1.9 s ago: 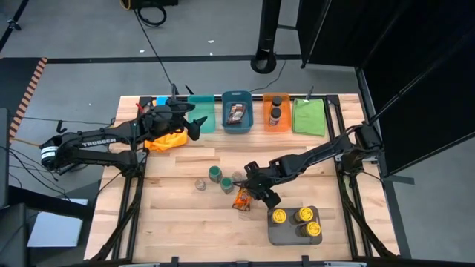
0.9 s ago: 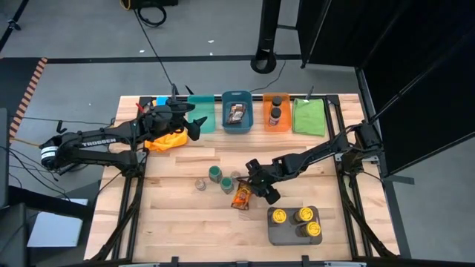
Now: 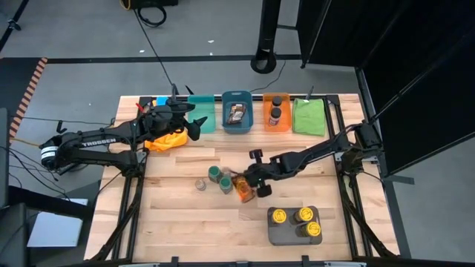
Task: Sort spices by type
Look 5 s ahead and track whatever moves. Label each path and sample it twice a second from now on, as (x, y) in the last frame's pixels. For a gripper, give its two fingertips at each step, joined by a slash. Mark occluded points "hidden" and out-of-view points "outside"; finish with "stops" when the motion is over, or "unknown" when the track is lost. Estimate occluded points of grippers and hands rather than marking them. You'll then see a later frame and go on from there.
orange snack packet: (243, 189) (246, 187) (246, 187) (246, 187) (247, 183) (245, 162) (239, 123) (235, 109) stops
robot's right gripper: (248, 174)/(248, 174) (245, 169)/(245, 167) (242, 175)/(246, 164) (243, 183)/(246, 173) (245, 180)/(245, 180) (245, 158)/(245, 158) (239, 111)/(239, 111) (240, 102)/(240, 102) (232, 100)/(233, 99) (232, 98)/(235, 96) (228, 118)/(229, 111)

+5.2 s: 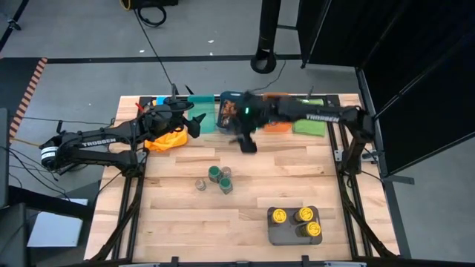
green-lidded spice jar: (226, 185) (226, 185) (226, 185) (226, 185) (226, 185) (226, 185) (225, 183) (224, 183) (221, 176) (220, 165) (219, 140)
robot's left gripper: (193, 103)/(205, 114) (197, 108)/(207, 118) (202, 116)/(210, 127) (201, 116)/(209, 127) (201, 116)/(209, 127) (201, 116)/(209, 127) (201, 116)/(209, 127) (201, 116)/(209, 127) (201, 116)/(209, 127) (199, 111)/(208, 122) (193, 105)/(205, 114)
robot's right gripper: (229, 143)/(227, 131) (226, 176)/(221, 160) (226, 188)/(221, 174) (225, 193)/(219, 179) (224, 194)/(219, 181) (226, 190)/(222, 176) (228, 188)/(225, 178) (225, 188)/(223, 180) (224, 187)/(221, 178) (222, 171)/(221, 161) (220, 126)/(221, 120)

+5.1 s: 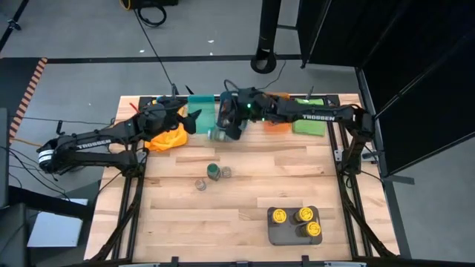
green-lidded spice jar: (219, 135) (207, 143) (206, 143) (206, 143) (206, 143) (207, 144) (207, 144) (202, 122) (201, 105) stops
robot's left gripper: (188, 101)/(201, 110) (176, 93)/(190, 101) (173, 92)/(188, 98) (173, 94)/(187, 101) (170, 94)/(184, 100) (169, 96)/(184, 102) (169, 96)/(184, 102) (177, 96)/(190, 103) (187, 95)/(196, 107) (188, 94)/(196, 107) (191, 97)/(199, 111)
robot's right gripper: (220, 118)/(221, 115) (220, 126)/(221, 120) (205, 135)/(207, 123) (203, 142)/(201, 131) (210, 148)/(205, 138) (211, 150)/(206, 140) (212, 151)/(208, 143) (206, 128)/(206, 119) (201, 108)/(203, 98) (204, 100)/(206, 90) (204, 111)/(204, 100)

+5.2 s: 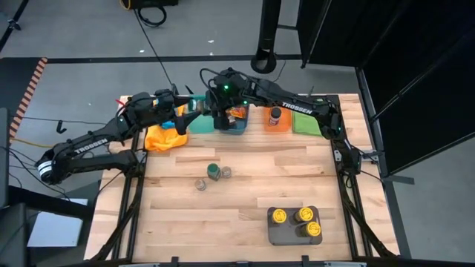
robot's left gripper: (194, 99)/(201, 112) (196, 101)/(201, 113) (198, 103)/(202, 113) (199, 103)/(203, 112) (197, 100)/(202, 108) (193, 100)/(201, 107) (194, 97)/(203, 102) (188, 98)/(197, 102) (192, 100)/(201, 105) (191, 95)/(203, 103) (216, 101)/(219, 113)
robot's right gripper: (204, 113)/(204, 103) (205, 114)/(205, 104) (205, 115)/(204, 104) (205, 116)/(205, 105) (206, 115)/(206, 99) (215, 109)/(215, 95) (220, 107)/(221, 94) (222, 108)/(223, 96) (222, 108)/(223, 95) (225, 104)/(225, 91) (250, 84)/(253, 68)

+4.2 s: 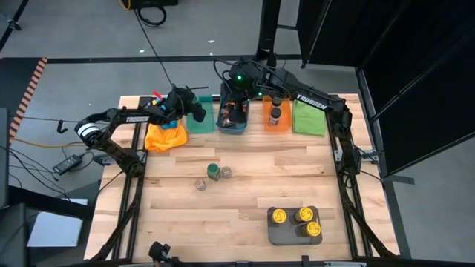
green-lidded spice jar: (214, 172) (214, 172) (214, 172) (214, 172) (214, 172) (214, 172) (214, 172) (214, 172) (216, 169) (215, 147) (200, 117)
robot's left gripper: (191, 99)/(202, 106) (198, 93)/(208, 103) (214, 111)/(213, 126) (215, 141)/(212, 159) (218, 152)/(219, 169) (216, 156)/(218, 172) (216, 158)/(219, 174) (216, 161)/(219, 175) (218, 163)/(220, 172) (219, 140)/(224, 148) (194, 110)/(201, 115)
robot's right gripper: (222, 108)/(223, 95) (230, 99)/(231, 85) (269, 75)/(273, 59) (288, 77)/(293, 62) (288, 86)/(291, 72) stops

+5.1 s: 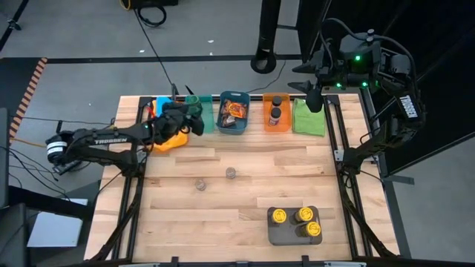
small glass shaker: (231, 173) (231, 173) (231, 173) (231, 173) (231, 173) (231, 173) (231, 173) (231, 173) (231, 173) (231, 173) (238, 158)
robot's left gripper: (192, 107)/(200, 111) (194, 108)/(201, 112) (193, 107)/(201, 110) (193, 106)/(204, 112) (201, 98)/(212, 106) (211, 118)/(214, 131) (226, 149)/(226, 164) (234, 161)/(233, 176) (234, 165)/(233, 179) (233, 166)/(233, 175) (240, 153)/(242, 161)

